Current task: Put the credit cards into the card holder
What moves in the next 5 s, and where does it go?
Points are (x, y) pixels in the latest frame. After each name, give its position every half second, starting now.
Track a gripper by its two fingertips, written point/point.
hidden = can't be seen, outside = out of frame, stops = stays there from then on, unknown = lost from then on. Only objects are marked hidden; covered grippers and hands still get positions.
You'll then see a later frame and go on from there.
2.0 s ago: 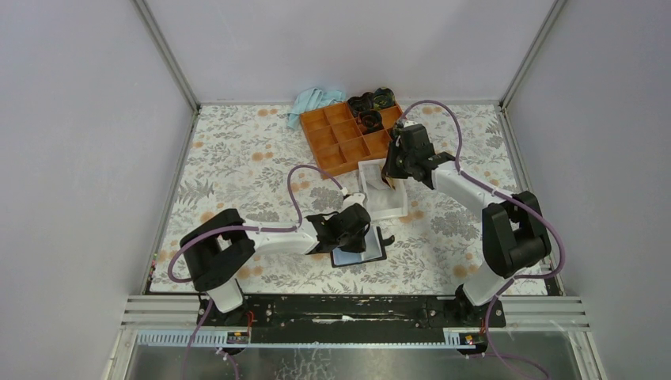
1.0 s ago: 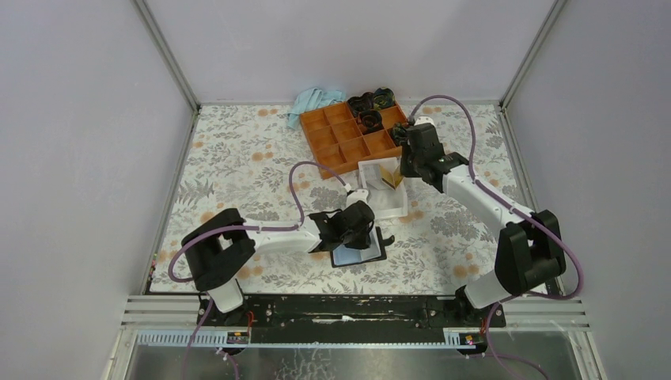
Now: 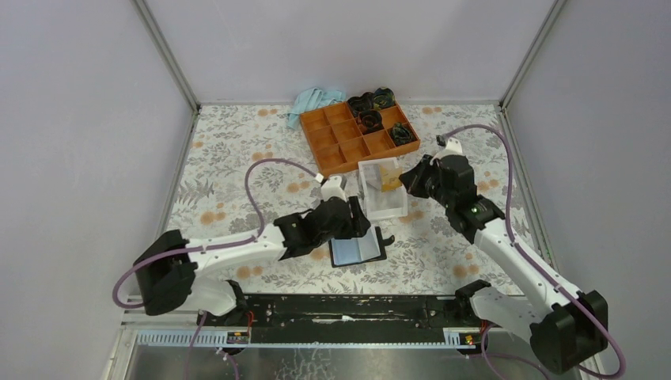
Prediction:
yellow credit card: (392, 184) (367, 193) (363, 199) (363, 198) (356, 201) (352, 203) (349, 211) (355, 230) (356, 238) stops
robot's left gripper: (353, 223)/(369, 223) (343, 226)/(358, 222) (344, 215)/(354, 211) (344, 210)/(352, 207) (347, 205)/(352, 202) (349, 201)/(349, 201) (338, 203)/(338, 203) (355, 229)/(355, 229) (353, 235)/(353, 235) (356, 237)/(356, 237) (357, 239)/(357, 239)
robot's right gripper: (401, 176)/(401, 176) (380, 192)/(380, 192) (377, 200)/(377, 200) (377, 200)/(377, 200) (371, 203)/(371, 203) (368, 207)/(368, 208) (375, 210)/(381, 212) (371, 224)/(381, 220) (368, 230)/(374, 228) (364, 239)/(366, 238) (363, 240)/(363, 240)

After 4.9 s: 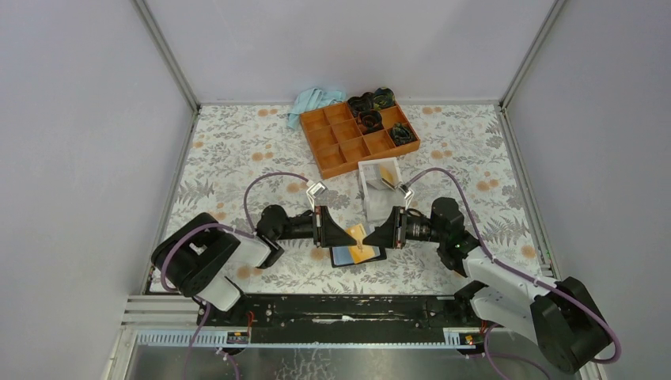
robot's left gripper: (357, 239)/(357, 239) (353, 236)/(354, 237) (336, 229)/(341, 229) (334, 234)/(336, 234) (341, 241)/(342, 240) (342, 241)/(342, 241) (336, 244)/(336, 244) (331, 249)/(331, 249) (335, 250)/(335, 250) stops

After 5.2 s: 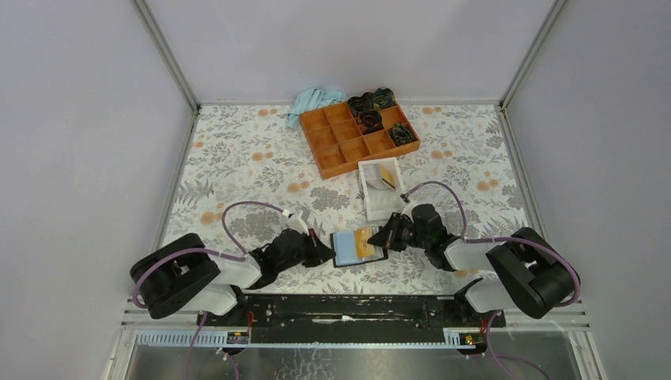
yellow credit card: (367, 242) (367, 245) (367, 246) (366, 248) (362, 247) (358, 245) (358, 245) (359, 246) (358, 247) (357, 249) (355, 252)
robot's right gripper: (369, 241)/(369, 241) (369, 243)/(369, 243) (369, 245)/(369, 245) (365, 246)/(371, 247) (360, 246)/(367, 247) (355, 244)/(362, 245) (354, 244)/(363, 245) (351, 244)/(363, 245) (349, 243)/(362, 244) (352, 249)/(365, 249) (359, 244)/(367, 245)

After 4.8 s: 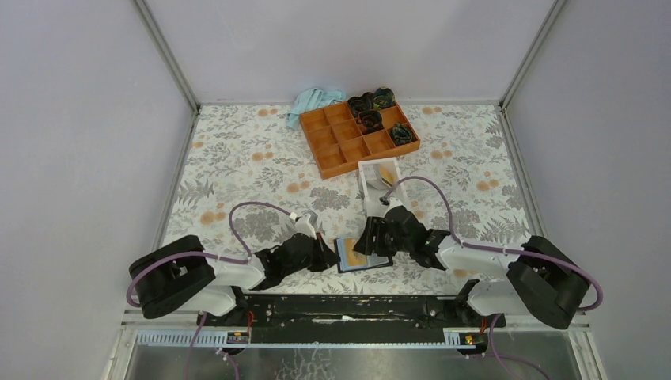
robot's right gripper: (355, 247)/(368, 248) (366, 247)/(366, 247) (367, 249)/(367, 249) (364, 248)/(364, 248) (366, 249)/(367, 249) (373, 248)/(374, 248) stops

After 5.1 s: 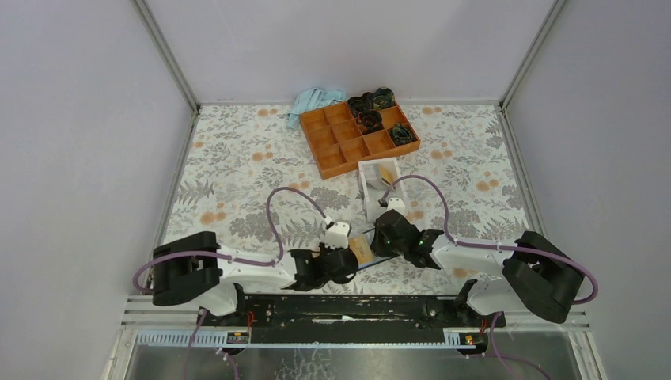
robot's left gripper: (344, 266)/(344, 266) (346, 266)/(346, 266) (347, 264)/(347, 264) (347, 264)/(347, 264) (347, 264)/(347, 264) (347, 263)/(347, 263) (347, 265)/(347, 265) (348, 264)/(348, 264) (352, 262)/(353, 262) (364, 253)/(366, 254) (350, 259)/(364, 261)
robot's right gripper: (372, 246)/(373, 246) (372, 246)/(373, 246) (373, 247)/(375, 247) (379, 243)/(385, 242) (386, 242)/(390, 242) (390, 246)/(392, 246) (389, 246)/(391, 245) (388, 245)/(391, 245) stops

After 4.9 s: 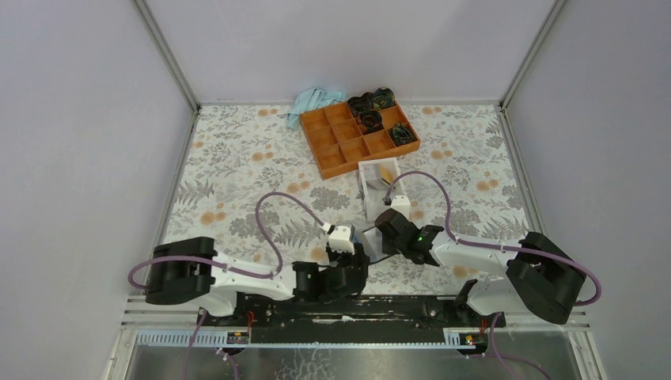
black card holder with blue sleeves: (377, 244) (372, 245) (371, 243) (372, 240) (375, 240) (374, 238) (368, 237) (363, 237) (360, 237) stops
robot's left gripper: (355, 255)/(368, 257) (334, 266)/(357, 269) (338, 257)/(363, 258) (345, 252)/(370, 252) (349, 249)/(373, 251) (350, 245)/(375, 247) (349, 235)/(374, 235) (348, 239)/(371, 237) (335, 270)/(357, 263) (328, 270)/(349, 261) (334, 253)/(353, 242)
robot's right gripper: (383, 243)/(386, 243) (383, 244)/(386, 243) (383, 244)/(386, 243) (381, 242)/(384, 242) (380, 242)/(383, 242) (376, 240)/(379, 240) (373, 239)/(376, 239) stops

